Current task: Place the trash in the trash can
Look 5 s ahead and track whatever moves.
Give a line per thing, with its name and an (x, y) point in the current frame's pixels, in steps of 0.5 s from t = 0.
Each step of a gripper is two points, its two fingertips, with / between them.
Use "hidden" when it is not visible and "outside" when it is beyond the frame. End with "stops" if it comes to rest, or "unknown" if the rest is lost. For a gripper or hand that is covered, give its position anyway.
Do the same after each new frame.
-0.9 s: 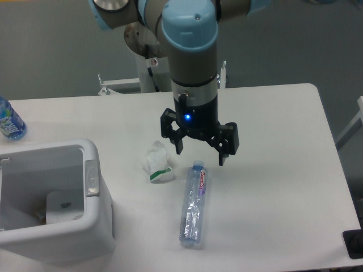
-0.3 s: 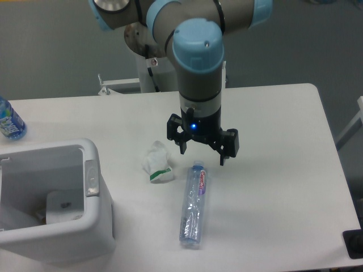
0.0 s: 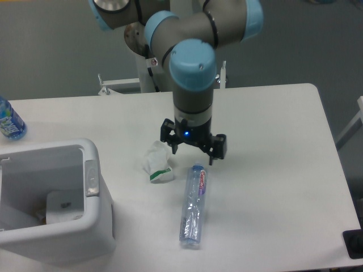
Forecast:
crumpled white wrapper with green stripe: (158, 163) (158, 163) (158, 163) (158, 163) (158, 163) (159, 164) (164, 164) (140, 171) (116, 177) (55, 196) (43, 207)
gripper: (212, 161)/(178, 150) (169, 160)/(141, 149) (166, 163)/(139, 152) (171, 162)/(144, 151) (174, 162)/(148, 152) (163, 159)/(160, 158) (168, 153)/(168, 153) (163, 158)/(163, 158) (118, 168)/(118, 168) (48, 188)/(28, 181) (66, 188)/(16, 167)

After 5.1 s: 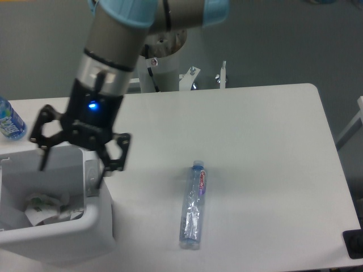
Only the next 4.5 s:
clear plastic bottle: (193, 205) (193, 205) (193, 205) (193, 205) (193, 205) (193, 205) (193, 205) (194, 204) (181, 200) (144, 186)
gripper: (96, 184)/(45, 168) (185, 179)/(135, 175) (227, 205)/(184, 203) (213, 226)/(179, 214) (208, 225)/(177, 216) (206, 232)/(175, 223) (204, 231)/(179, 224) (199, 232)/(180, 226) (203, 233)/(179, 229) (185, 230)/(151, 228)

